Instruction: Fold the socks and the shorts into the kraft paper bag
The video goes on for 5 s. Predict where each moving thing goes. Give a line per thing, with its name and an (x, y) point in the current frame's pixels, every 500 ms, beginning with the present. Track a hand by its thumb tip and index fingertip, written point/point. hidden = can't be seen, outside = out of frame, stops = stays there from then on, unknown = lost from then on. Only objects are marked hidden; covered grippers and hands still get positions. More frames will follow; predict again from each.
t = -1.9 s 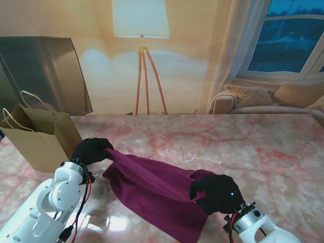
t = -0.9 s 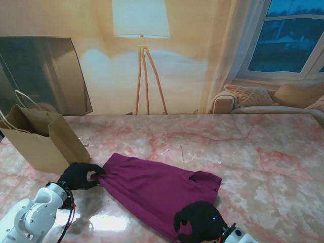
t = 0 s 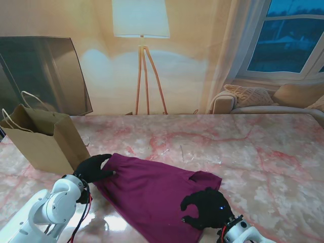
purple shorts: (160, 196) (160, 196) (161, 197) (162, 198) (160, 195) (157, 191) (153, 182) (151, 179) (158, 183) (163, 188) (167, 190)
left black-gloved robot hand: (115, 173)/(111, 155) (121, 173)/(116, 158) (122, 173)/(118, 158) (123, 172)/(120, 158) (123, 166)/(120, 153) (123, 158)/(120, 146) (120, 145)/(119, 134) (127, 143)/(125, 132) (147, 151)/(147, 139) (164, 159)/(163, 148) (169, 166)/(168, 154)
right black-gloved robot hand: (183, 220)/(183, 210) (182, 222)/(182, 213) (186, 222)/(186, 213) (189, 221)/(189, 214) (189, 215)/(188, 209) (189, 206)/(186, 203) (184, 196)/(181, 194) (179, 192)/(176, 190) (179, 192)/(175, 190) (179, 192)/(175, 190) (182, 196)/(180, 192)

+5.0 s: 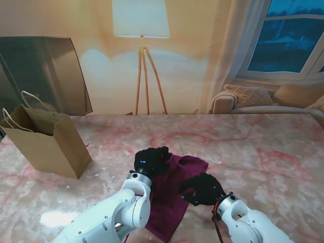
purple shorts: (167, 190) (167, 191) (166, 191) (166, 192) (166, 192) (166, 193) (164, 195) (162, 197) stops
left black-gloved robot hand: (169, 166)/(168, 154) (179, 176)/(177, 165) (191, 188)/(187, 178) (187, 185)/(183, 175) (169, 177)/(169, 169) (159, 185)/(161, 180) (153, 196)/(153, 191) (148, 206)/(146, 202) (142, 182)/(142, 172) (148, 172)/(149, 152) (148, 171)/(149, 154)
right black-gloved robot hand: (182, 196)/(180, 192) (190, 195)/(189, 191) (196, 194)/(196, 190) (197, 189)/(197, 185) (194, 182)/(194, 173) (184, 178)/(183, 158) (178, 175)/(174, 156) (171, 173)/(165, 153) (168, 164)/(164, 142) (170, 165)/(166, 142) (171, 171)/(166, 149)

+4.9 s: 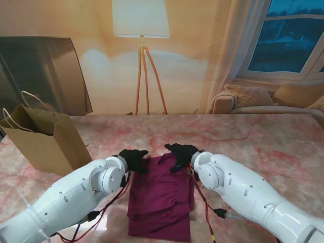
purple shorts: (161, 197) (163, 201) (159, 199) (155, 185) (153, 181) (154, 188) (155, 193) (156, 199) stops
left black-gloved robot hand: (147, 171)/(148, 152) (149, 171)/(151, 160) (149, 167)/(151, 158) (144, 156)/(147, 146) (141, 156)/(145, 147) (142, 177)/(146, 168) (145, 198)/(148, 189) (147, 214)/(150, 205) (149, 220)/(149, 209) (135, 200)/(141, 192) (138, 186)/(144, 171)
right black-gloved robot hand: (170, 171)/(165, 146) (173, 172)/(168, 158) (171, 170)/(165, 159) (170, 159)/(167, 151) (170, 159)/(168, 153) (173, 174)/(168, 168) (175, 188)/(169, 183) (176, 198)/(169, 192) (178, 204)/(171, 194) (180, 204)/(173, 191) (182, 200)/(177, 185)

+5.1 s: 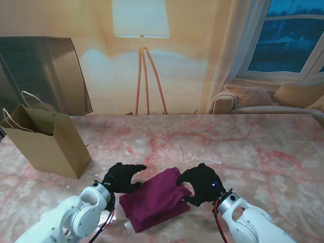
purple shorts: (155, 200) (156, 200) (157, 204) (152, 201) (145, 198) (139, 188) (138, 165) (122, 142) (107, 119) (84, 98) (62, 90)
left black-gloved robot hand: (141, 184)/(146, 167) (156, 193)/(155, 171) (157, 194)/(160, 177) (152, 191)/(153, 181) (146, 189)/(147, 176) (141, 180)/(146, 170) (135, 158)/(139, 147) (116, 135)/(120, 122) (97, 112)/(101, 97) (71, 92)/(74, 74) (46, 83)/(50, 64)
right black-gloved robot hand: (183, 198)/(178, 184) (186, 198)/(182, 184) (187, 196)/(182, 184) (186, 195)/(183, 183) (185, 194)/(181, 183) (184, 192)/(181, 182) (184, 192)/(181, 182) (185, 189)/(182, 179) (186, 186)/(182, 175) stops

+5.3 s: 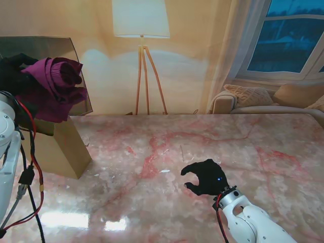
purple shorts: (51, 90) (42, 92) (38, 103) (34, 113) (32, 109) (33, 108) (36, 115) (39, 119) stops
left black-gloved robot hand: (33, 81)/(39, 62) (25, 83)/(30, 66) (23, 93)/(28, 79) (22, 101)/(27, 89) (18, 98)/(24, 84) (19, 97)/(25, 83) (27, 111)/(33, 96) (33, 124)/(37, 108) (37, 130)/(37, 111) (43, 133)/(41, 110) (44, 134)/(41, 109)

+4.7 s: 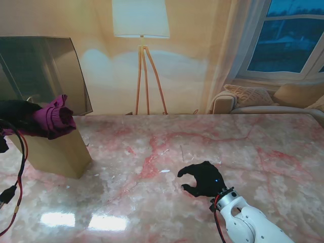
purple shorts: (42, 119) (40, 119) (41, 119) (40, 119) (34, 120) (38, 124) (44, 137) (46, 143) stops
left black-gloved robot hand: (46, 134)/(43, 109) (44, 133)/(41, 108) (46, 129)/(45, 108) (46, 125)/(43, 109) (36, 125)/(33, 110) (35, 132)/(39, 118) (49, 126)/(46, 112) (65, 113)/(59, 99) (89, 110)/(83, 92) (104, 123)/(99, 103) (118, 135)/(114, 114)
right black-gloved robot hand: (182, 186)/(179, 176) (181, 186)/(178, 176) (180, 186)/(177, 176) (179, 186)/(176, 176) (179, 186)/(176, 177) (179, 186)/(176, 177) (180, 185)/(177, 175) (180, 184)/(178, 174) (181, 182)/(178, 172) (182, 181)/(179, 170) (183, 179)/(180, 168)

